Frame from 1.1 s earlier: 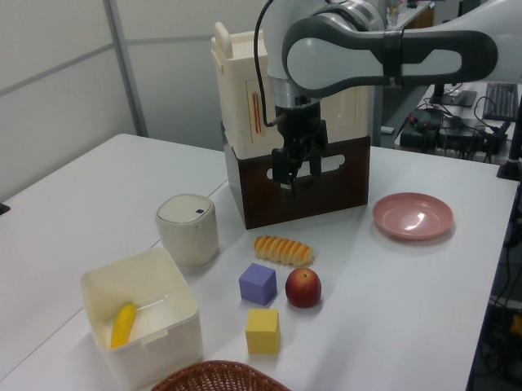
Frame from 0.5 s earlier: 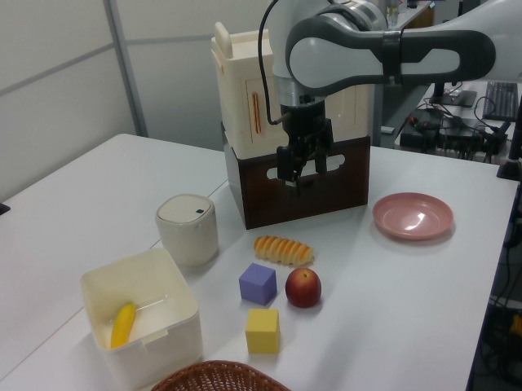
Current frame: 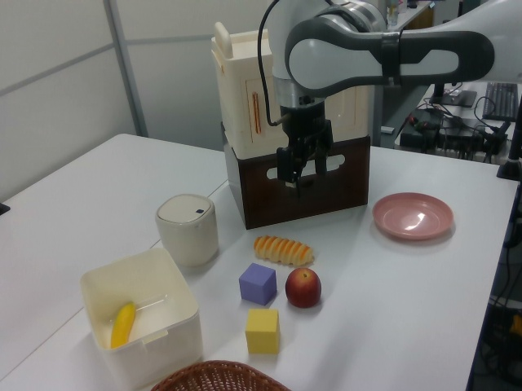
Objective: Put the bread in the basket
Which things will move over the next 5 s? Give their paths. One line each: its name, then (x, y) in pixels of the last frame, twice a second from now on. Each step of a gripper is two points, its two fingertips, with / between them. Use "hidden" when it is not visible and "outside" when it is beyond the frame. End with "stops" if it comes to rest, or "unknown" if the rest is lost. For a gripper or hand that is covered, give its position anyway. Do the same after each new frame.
striped bread roll: (284, 251) (284, 251) (284, 251) (284, 251) (284, 251) (284, 250) (284, 248) (278, 245) (252, 241) (234, 256) (211, 318)
gripper: (320, 174)/(296, 195) (320, 178)/(297, 200) (320, 182)/(301, 205) (311, 191)/(295, 212) (299, 220)/(284, 241) (298, 231)/(283, 252) (297, 239)/(283, 257) (289, 243)/(282, 252) (264, 236)/(256, 246) (247, 246)/(241, 260) (223, 315)/(216, 336)

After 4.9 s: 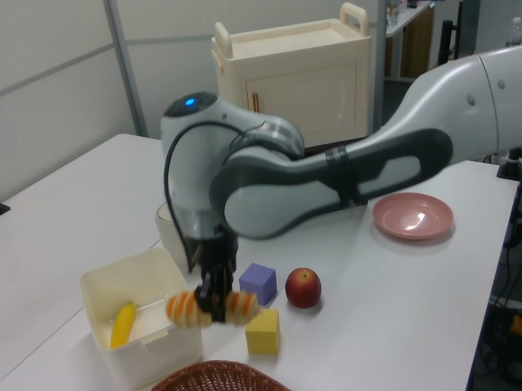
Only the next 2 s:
striped bread roll: (212, 309) (209, 351) hidden hidden hidden
gripper: (226, 301)/(219, 320) (223, 329)/(213, 359) (225, 308)/(209, 351) (267, 217)/(244, 245) (309, 178)/(286, 201)

